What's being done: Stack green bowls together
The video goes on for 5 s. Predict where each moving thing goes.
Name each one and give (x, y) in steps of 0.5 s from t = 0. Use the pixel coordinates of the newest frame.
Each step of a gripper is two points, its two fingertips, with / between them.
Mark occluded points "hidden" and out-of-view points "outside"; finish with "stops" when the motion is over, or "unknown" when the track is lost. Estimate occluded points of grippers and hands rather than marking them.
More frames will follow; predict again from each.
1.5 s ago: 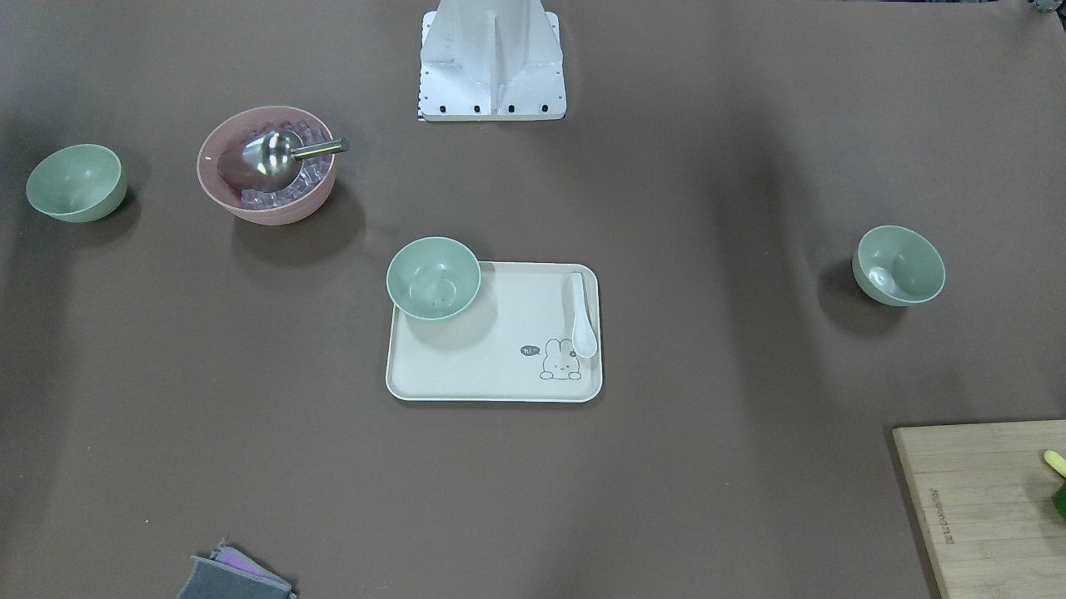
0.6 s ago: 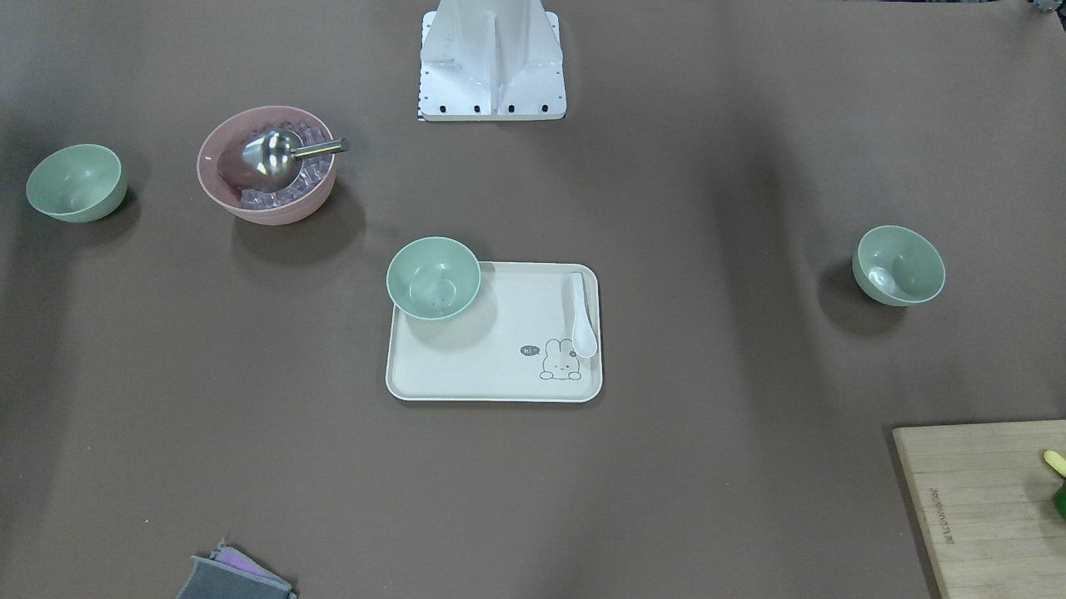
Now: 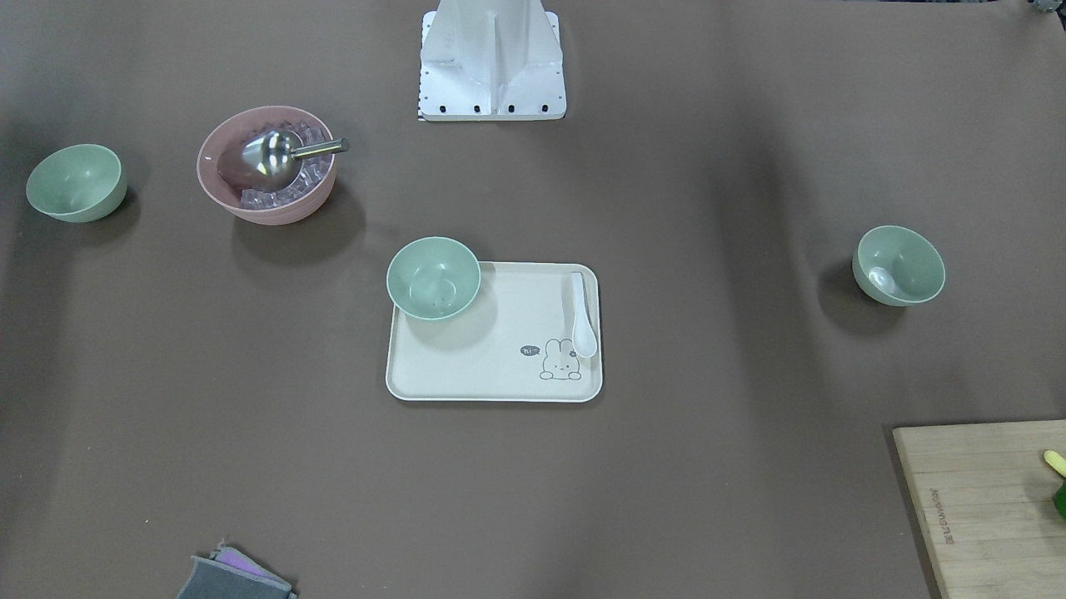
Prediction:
robot's left gripper: outside outside outside outside outside outside outside/(1055, 263) (1063, 285)/(1008, 277) (1014, 293)/(963, 284) (961, 288)/(913, 277) (939, 287)/(916, 281)

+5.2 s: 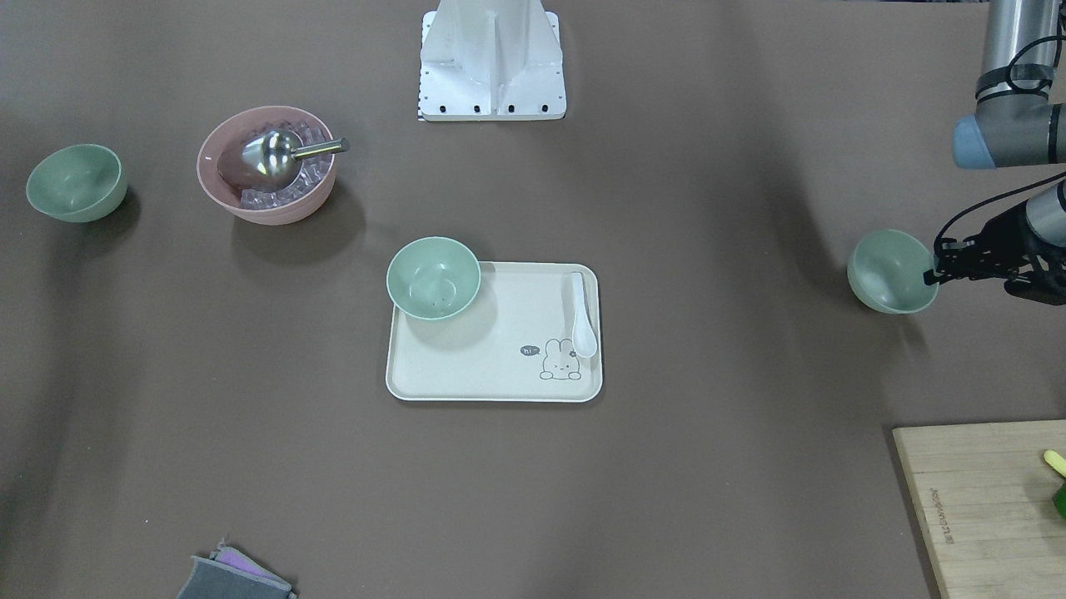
green bowl: (893, 271) (890, 259) (877, 263) (848, 295) (767, 309) (664, 316) (582, 321) (571, 318) (561, 315) (540, 308) (517, 300)
green bowl: (77, 183) (77, 183) (77, 183) (77, 183) (77, 183) (77, 183) (76, 183) (75, 182) (74, 182) (53, 186) (26, 193)
robot's left gripper: (930, 282)/(925, 281) (927, 270)/(925, 270) (917, 264)/(915, 263) (888, 294)/(886, 294) (799, 319)/(797, 320) (659, 320)/(657, 321) (615, 310)/(613, 310) (598, 304)/(596, 305) stops
robot's right gripper: outside outside outside (11, 249)/outside (22, 208)/outside (28, 192)/outside (50, 189)/(2, 199) (60, 187)/(22, 196) (48, 186)/(36, 189) (33, 185)/(31, 186) outside

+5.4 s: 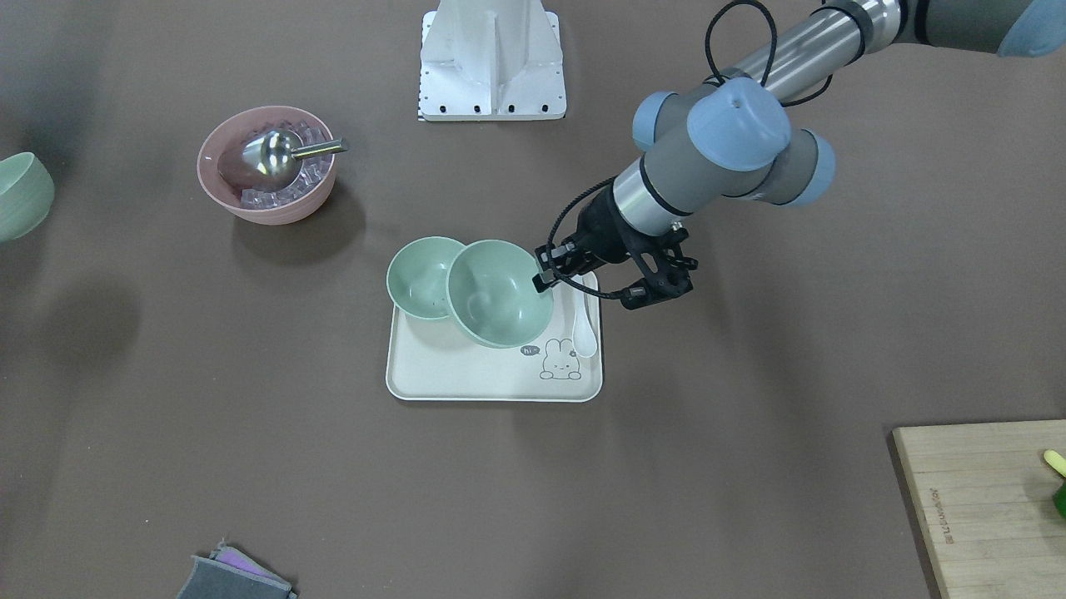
green bowl: (500, 295) (476, 285) (452, 275) (434, 268) stops
green bowl: (7, 198) (4, 211) (2, 225) (0, 235) (0, 235) (0, 235) (22, 238) (119, 254) (216, 270) (293, 276) (348, 271)
robot's left gripper: (542, 286)/(540, 286) (479, 254)/(477, 254) (470, 250)/(468, 250) (478, 268)/(476, 268) (474, 264)/(472, 264) (473, 260)/(470, 260) (494, 259)/(464, 262) (518, 257)/(470, 261) (594, 292)/(544, 299) (644, 309)/(595, 318) (650, 313)/(601, 324)
robot's right gripper: outside outside outside outside outside outside outside outside (85, 290)/(84, 291) (311, 262)/(309, 263) (370, 257)/(368, 258)

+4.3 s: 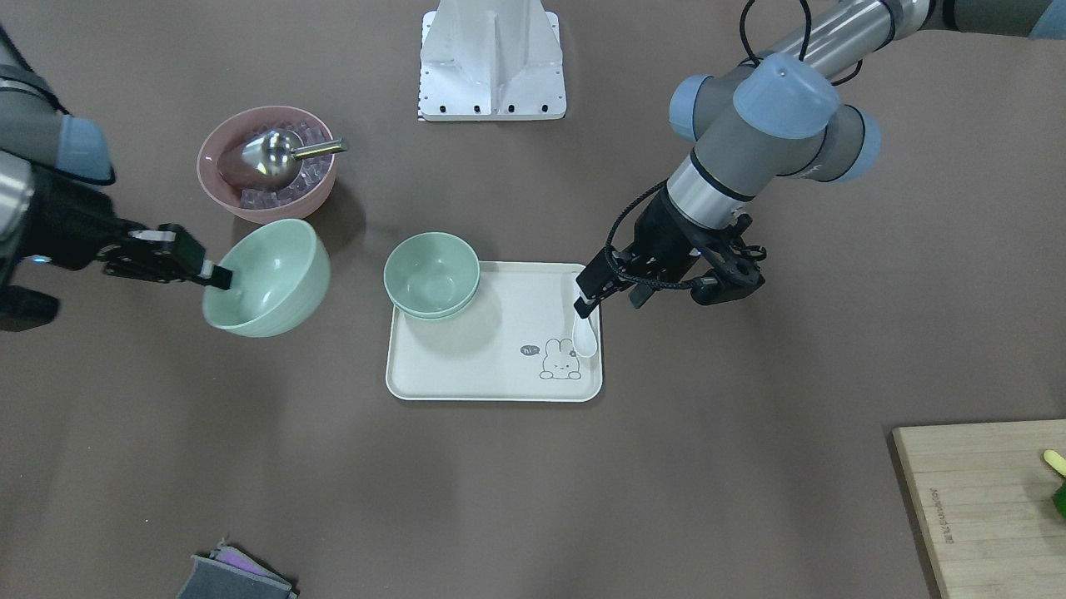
green bowl: (266, 278) (322, 273) (377, 268) (419, 263) (425, 258) (427, 256) (423, 259) stops
robot's left gripper: (629, 304)/(579, 312) (648, 311)/(599, 322) (652, 314)/(603, 325) (657, 316)/(610, 328) (662, 319)/(614, 331) (663, 322)/(616, 335) stops
robot's right gripper: (229, 282)/(227, 283) (348, 251)/(346, 251) (379, 266)/(377, 266) (390, 261)/(389, 261) (400, 256)/(398, 256) (387, 258)/(385, 258) (382, 258)/(380, 258) (390, 256)/(388, 256) (393, 255)/(391, 255) (399, 258)/(381, 259) (406, 254)/(357, 259)

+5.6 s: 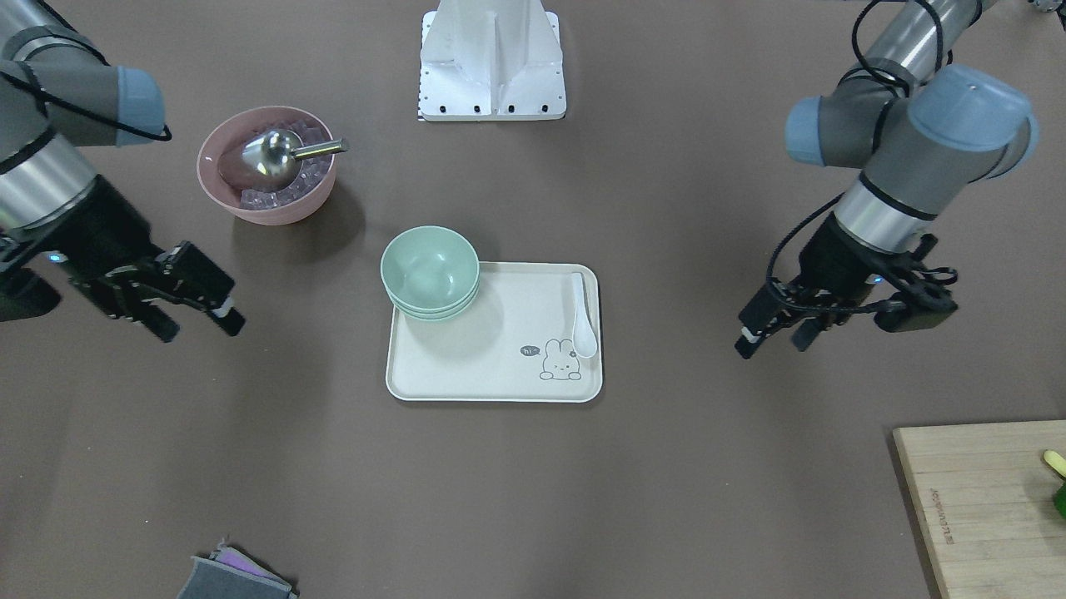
robot's left gripper: (791, 347)/(740, 353) (1014, 347)/(944, 342) outside/(1025, 310) outside/(1042, 299) outside/(1056, 290) outside/(1057, 290) outside/(1059, 290) outside outside outside outside
robot's right gripper: (240, 329)/(180, 335) (40, 353)/outside outside outside outside outside outside outside outside stops

